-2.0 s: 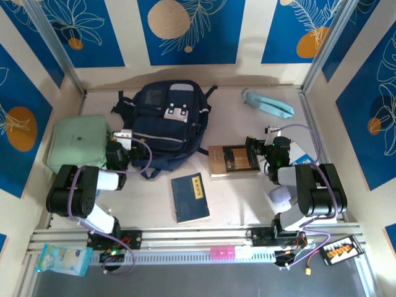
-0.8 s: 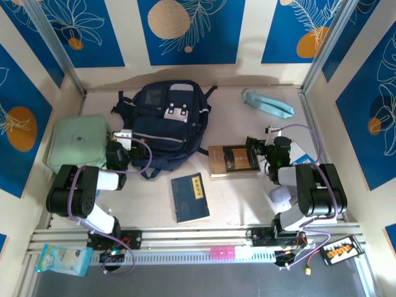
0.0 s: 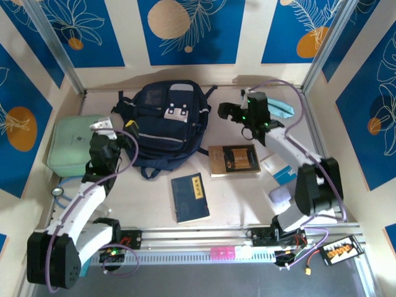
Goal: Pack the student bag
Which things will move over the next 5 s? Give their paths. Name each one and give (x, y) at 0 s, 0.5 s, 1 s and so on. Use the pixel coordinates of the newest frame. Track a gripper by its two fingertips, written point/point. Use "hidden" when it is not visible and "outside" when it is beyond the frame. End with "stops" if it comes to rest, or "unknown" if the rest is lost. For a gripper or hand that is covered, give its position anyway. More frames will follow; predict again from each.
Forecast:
navy blue backpack: (166, 125) (166, 125) (169, 124) (184, 118) (187, 122) (186, 123) (183, 122) (182, 119) stops
left gripper: (132, 122)/(134, 137) (151, 138)/(150, 153) (164, 148)/(162, 161) (157, 135)/(157, 142) (157, 127)/(157, 134) (171, 139)/(169, 146) (191, 158)/(185, 163) (194, 141)/(192, 148) (198, 124)/(198, 134) (202, 124)/(202, 129) (198, 126)/(199, 128)
right gripper: (219, 108)/(220, 114) (209, 109)/(211, 115) (203, 111)/(205, 116) (211, 114)/(213, 117) (207, 135)/(210, 140) (205, 144)/(209, 149) (205, 142)/(208, 147) (203, 133)/(207, 138) (202, 124)/(205, 129) stops

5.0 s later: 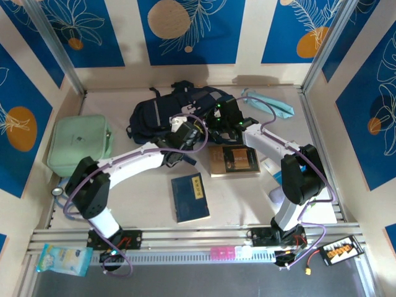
navy blue backpack: (181, 117) (176, 117) (172, 117) (172, 116) (171, 114) (171, 114) (175, 114) (183, 118) (186, 120) stops
left gripper: (198, 126)/(199, 128) (180, 142)/(180, 144) (170, 152)/(170, 154) (172, 152)/(172, 154) (170, 143)/(170, 145) (168, 143)/(168, 147) (166, 145)/(161, 152) (177, 150)/(170, 152) (187, 150)/(181, 150) (185, 151)/(181, 151) (180, 152)/(179, 152)
right gripper: (203, 124)/(206, 129) (198, 127)/(201, 131) (194, 127)/(198, 131) (193, 122)/(196, 127) (190, 117)/(194, 121) (190, 117)/(194, 121) (199, 121)/(203, 125) (215, 123)/(223, 133) (205, 134)/(214, 148) (202, 137)/(209, 147) (203, 137)/(207, 143)

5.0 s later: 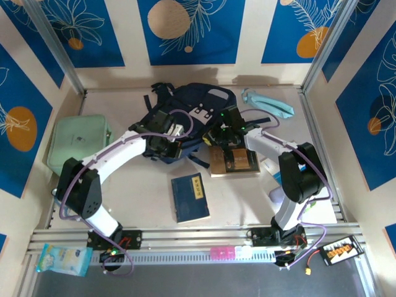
navy blue backpack: (187, 121) (195, 120) (200, 121) (181, 118) (161, 127) (161, 126) (164, 123) (173, 122) (177, 121) (179, 120) (181, 119)
left gripper: (180, 152)/(179, 152) (176, 148)/(175, 149) (189, 150)/(187, 150) (183, 151)/(182, 152) (189, 153)/(188, 154) (187, 154)/(186, 155) (177, 156)/(176, 157) (174, 157)/(173, 157) (180, 155)/(179, 156) (189, 153)/(187, 154) (197, 152)/(196, 152)
right gripper: (203, 137)/(207, 143) (210, 129)/(217, 142) (210, 135)/(221, 152) (195, 126)/(205, 139) (198, 127)/(209, 139) (189, 139)/(198, 149) (196, 135)/(202, 141) (212, 121)/(216, 125) (213, 125)/(218, 130) (209, 134)/(216, 142) (206, 142)/(215, 153)

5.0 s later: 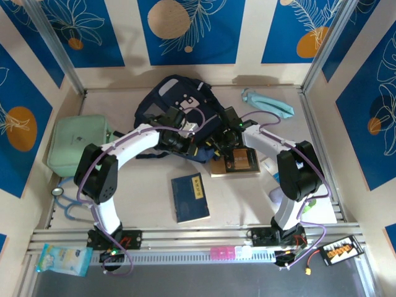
navy blue backpack: (181, 119) (181, 119) (180, 119) (177, 118) (169, 118) stops
brown paperback book: (234, 160) (234, 160) (234, 160) (234, 160) (234, 160) (234, 160) (234, 160) (233, 165) (235, 174) (235, 174) (230, 167)
left gripper: (197, 152)/(196, 152) (174, 159)/(173, 159) (160, 154)/(158, 154) (158, 148)/(155, 149) (162, 134)/(156, 140) (169, 131)/(161, 138) (171, 131)/(163, 138) (173, 129)/(166, 136) (208, 141)/(199, 146) (230, 161)/(226, 161) (229, 162)/(227, 163)
right gripper: (206, 142)/(215, 153) (210, 145)/(214, 149) (210, 144)/(214, 148) (203, 143)/(207, 148) (182, 144)/(189, 151) (187, 142)/(202, 152) (200, 145)/(214, 156) (204, 157)/(218, 168) (238, 163)/(246, 171) (249, 172)/(254, 178) (246, 154)/(253, 161)

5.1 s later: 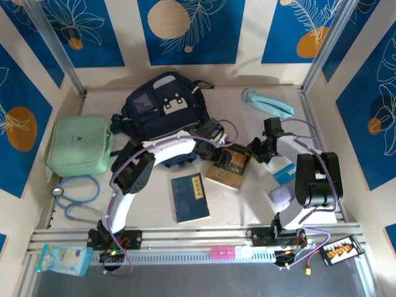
brown paperback book: (230, 166) (230, 166) (228, 166) (228, 166) (230, 164) (231, 154) (220, 139) (207, 128) (206, 122) (200, 118) (187, 105)
left gripper: (228, 162)/(227, 163) (226, 163)/(225, 164) (224, 164)/(223, 164) (223, 164)/(222, 165) (225, 163)/(224, 163) (219, 145)/(216, 149) (206, 122)/(200, 131) (206, 121)/(200, 130) (200, 118)/(198, 122) (192, 116)/(191, 119) (178, 108)/(177, 111)
right gripper: (246, 151)/(252, 157) (241, 160)/(249, 171) (239, 161)/(246, 171) (237, 162)/(243, 170) (240, 162)/(243, 166) (241, 152)/(243, 155) (230, 137)/(231, 139) (218, 127)/(219, 129) (218, 125)/(220, 128) (220, 123)/(226, 130) (209, 119)/(214, 133)

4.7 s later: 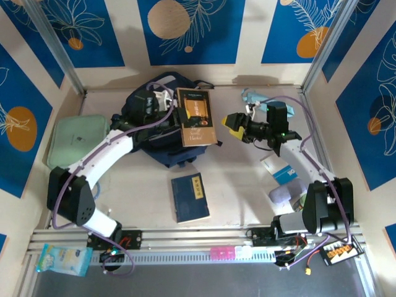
navy blue backpack: (166, 119) (166, 119) (166, 119) (166, 119) (166, 119) (166, 119) (166, 119) (166, 119) (169, 117) (173, 116) (174, 115)
brown paperback book: (196, 117) (181, 97) (178, 95) (176, 94) (184, 101) (226, 110) (238, 122) (240, 125) (241, 127) (243, 129) (222, 131)
left gripper: (187, 115)/(186, 118) (171, 103)/(171, 106) (169, 101)/(169, 104) (168, 100)/(167, 104) (170, 102)/(169, 113) (182, 127)/(175, 134) (183, 141)/(176, 142) (179, 146)/(176, 145) (179, 131)/(177, 131) (179, 112)/(178, 113) (178, 103)/(177, 104)
right gripper: (222, 121)/(230, 132) (200, 118)/(203, 133) (195, 110)/(196, 125) (190, 104)/(191, 117) (198, 110)/(200, 115) (235, 118)/(237, 123) (246, 128)/(248, 132) (247, 130)/(249, 134) (249, 132)/(251, 137) (251, 136)/(253, 140) (231, 135)/(233, 139)

